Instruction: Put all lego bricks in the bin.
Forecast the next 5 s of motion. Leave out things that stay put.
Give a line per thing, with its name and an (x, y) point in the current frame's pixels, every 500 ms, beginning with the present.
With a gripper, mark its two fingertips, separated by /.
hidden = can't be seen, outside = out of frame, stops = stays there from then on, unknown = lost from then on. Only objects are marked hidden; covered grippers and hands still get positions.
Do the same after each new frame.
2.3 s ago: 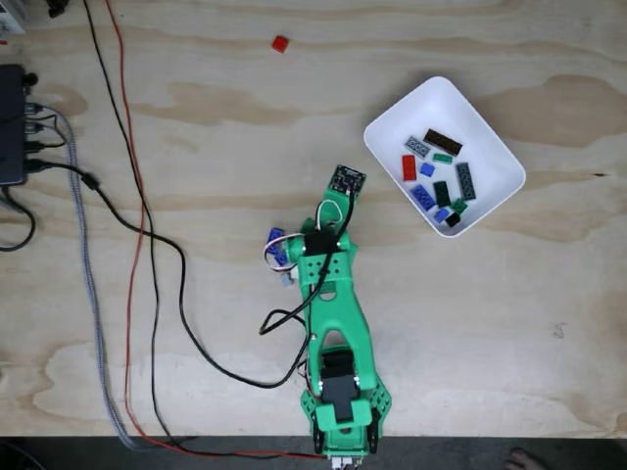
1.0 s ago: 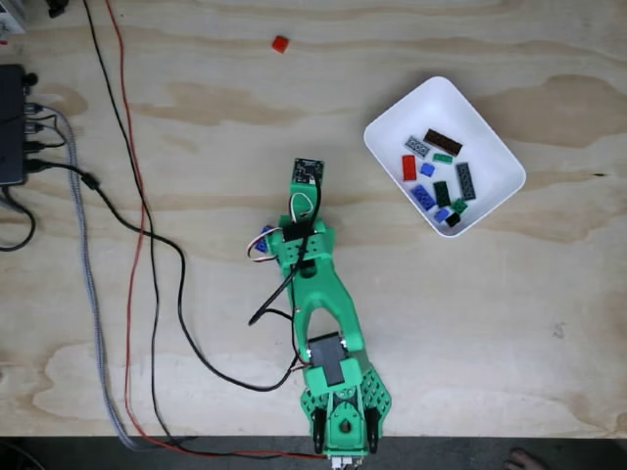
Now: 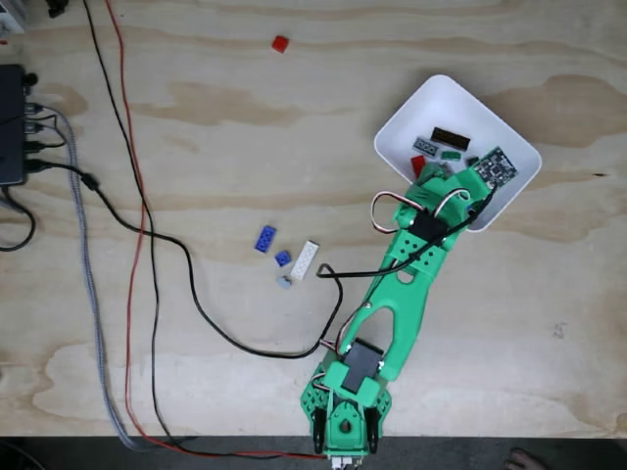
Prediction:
gray rectangular lego brick: (444, 171) (437, 174) (431, 177) (427, 178) (427, 178) hidden hidden (427, 178) hidden hidden hidden
long white lego brick: (305, 259) (305, 259) (305, 259) (326, 235) (379, 172) hidden hidden (442, 159) hidden hidden hidden
long blue lego brick: (265, 239) (265, 239) (265, 239) (265, 239) (265, 239) (265, 239) hidden hidden hidden (440, 114) (473, 146)
gripper: (453, 185)/(444, 171) (408, 204)/(393, 180) (326, 247)/(305, 235) (318, 253)/(300, 245) (346, 174)/(341, 171) (445, 165)/(439, 160) (397, 153)/(377, 134) (299, 233)/(277, 226) (273, 237)/(266, 236) (348, 138)/(343, 134) (485, 136)/(474, 125)

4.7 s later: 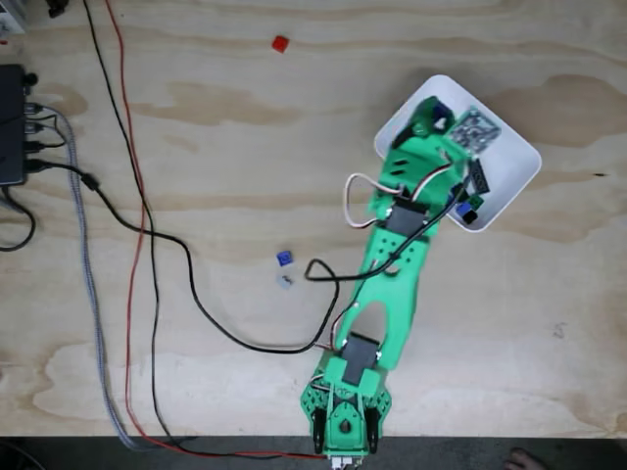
long blue lego brick: (440, 114) (495, 168) stops
small blue lego brick: (284, 258) (284, 258) hidden hidden hidden (318, 179) hidden (456, 159) stops
small gray lego brick: (284, 282) (284, 282) hidden hidden hidden (284, 282) (284, 282) hidden hidden hidden (391, 134)
gripper: (462, 107)/(457, 102) (463, 139)/(450, 120) (301, 257)/(282, 257) (303, 249)/(286, 250) (292, 255)/(288, 256) (330, 168)/(326, 167) (462, 141)/(444, 123) (314, 245)/(290, 242) (295, 273)/(275, 279) (296, 277)/(288, 279) (295, 207)/(291, 207)

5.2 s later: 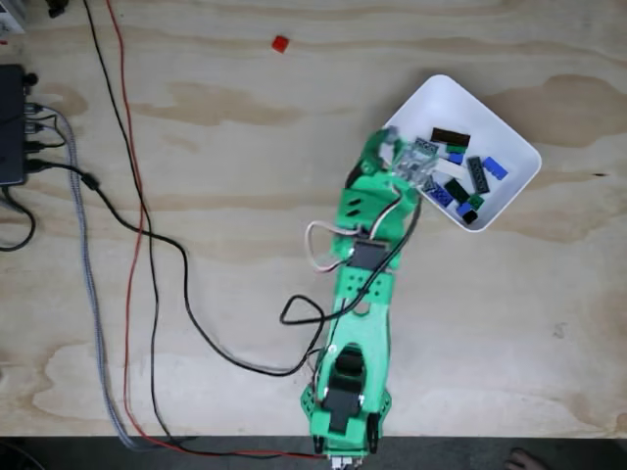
small gray lego brick: (391, 134) hidden (437, 118) stops
small red lego brick: (280, 44) (280, 44) (280, 44) (280, 44) (280, 44) (280, 44) (280, 44) (280, 44) hidden (283, 64) (291, 62)
gripper: (385, 136)/(381, 134) (460, 138)/(441, 120) (316, 191)/(292, 190) (326, 102)/(302, 103) (330, 52)/(307, 54) (300, 56)/(281, 60) (299, 58)/(290, 60) (303, 64)/(278, 67) (300, 60)/(281, 64) (303, 55)/(283, 59) (304, 61)/(299, 62)

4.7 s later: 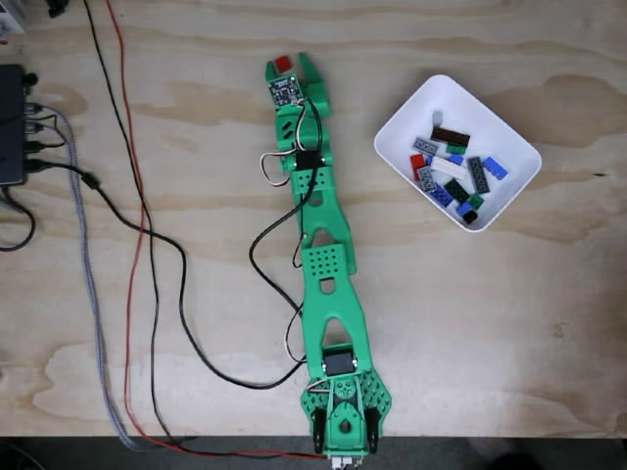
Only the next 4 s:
small red lego brick: (283, 64) (296, 62) hidden hidden hidden (481, 143) stops
gripper: (302, 55)/(285, 59) (307, 63)/(302, 64) (318, 90)/(312, 89) (395, 136)/(390, 132) (473, 154)/(463, 137) (451, 184)/(448, 179) (372, 256)/(372, 256) (341, 288)/(341, 288) (336, 289)/(336, 289)

